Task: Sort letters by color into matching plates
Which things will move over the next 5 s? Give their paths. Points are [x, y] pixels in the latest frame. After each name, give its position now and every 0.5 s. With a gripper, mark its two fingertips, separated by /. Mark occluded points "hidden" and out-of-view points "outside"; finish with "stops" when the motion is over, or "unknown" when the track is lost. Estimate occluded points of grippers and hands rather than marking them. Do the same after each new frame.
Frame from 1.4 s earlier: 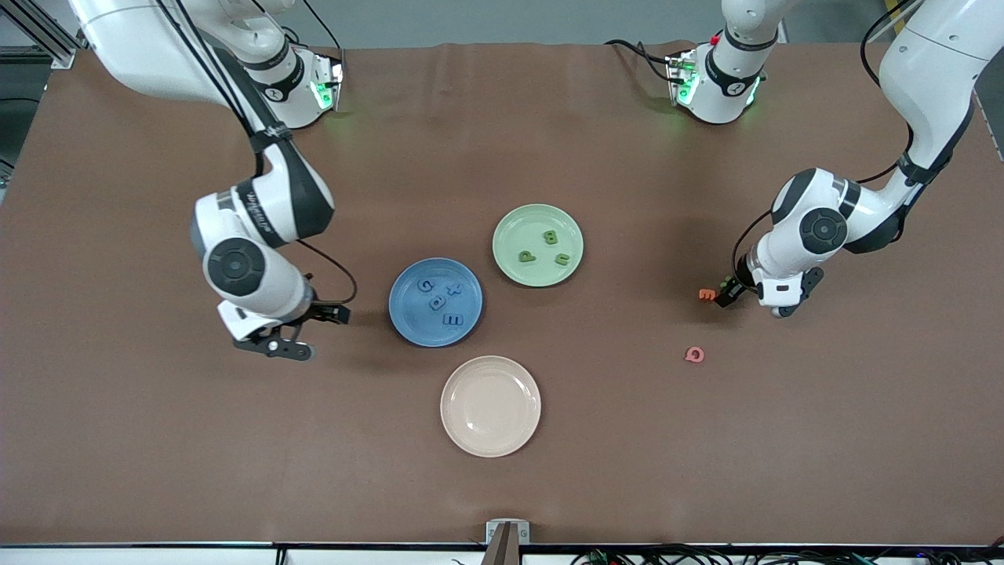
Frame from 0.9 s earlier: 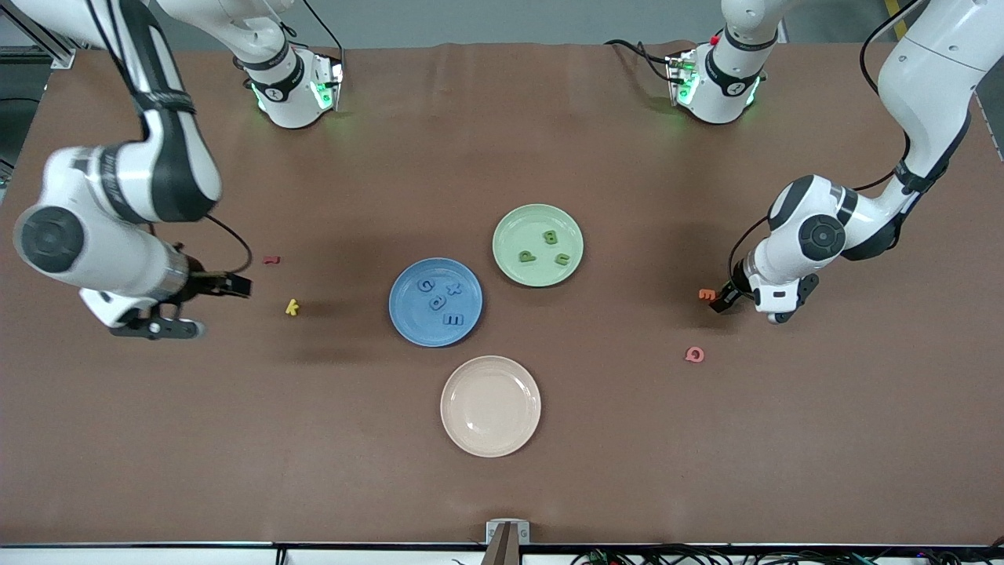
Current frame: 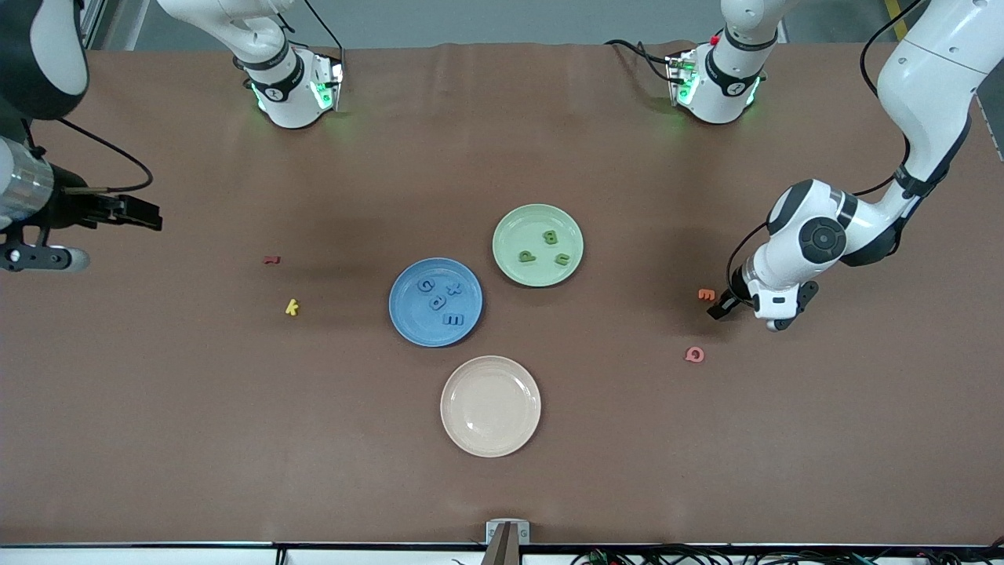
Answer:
robot's left gripper: [724, 300]/[724, 300] [724, 301]/[724, 300] [693, 291]/[693, 291] [611, 257]/[611, 257] [540, 237]/[540, 237] [531, 244]/[536, 240] [514, 269]/[540, 245] [551, 314]/[585, 286] [642, 354]/[685, 326] [703, 338]/[754, 311] [777, 298]/[834, 273]
robot's right gripper: [99, 223]/[158, 224] [79, 214]/[140, 216] [74, 211]/[136, 212] [73, 212]/[135, 214] [61, 215]/[124, 217] [67, 215]/[129, 217] [71, 195]/[134, 196] [58, 176]/[122, 178] [43, 150]/[109, 152] [46, 150]/[112, 151] [55, 167]/[119, 165]

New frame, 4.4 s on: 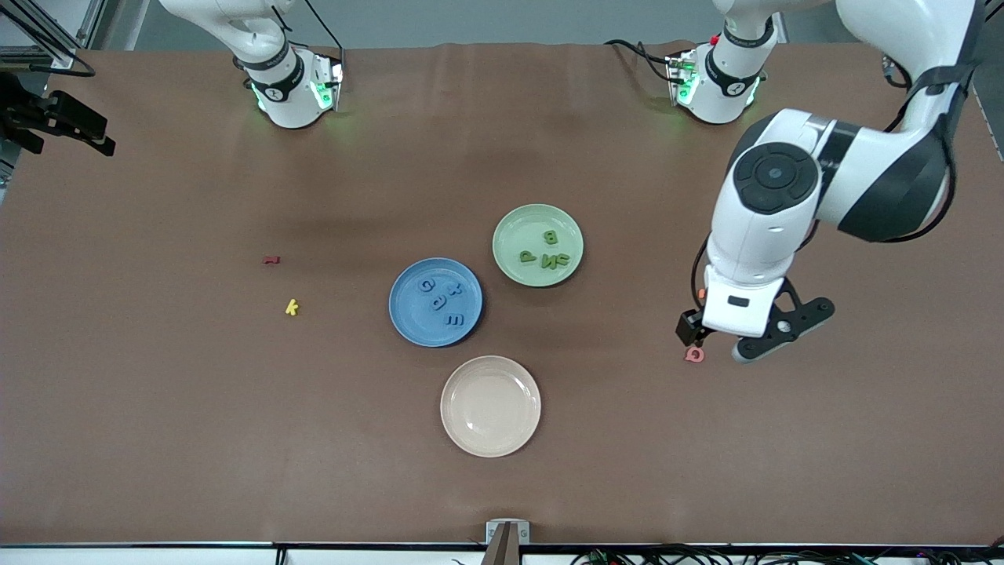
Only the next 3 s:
robot's left gripper: [697, 343]/[746, 316] [765, 307]/[821, 281] [833, 252]/[898, 236] [856, 186]/[922, 176] [833, 164]/[899, 157] stops
robot's right gripper: [45, 149]/[111, 150] [54, 164]/[119, 163] [60, 169]/[124, 166] [62, 167]/[125, 164] [53, 166]/[117, 165] stops

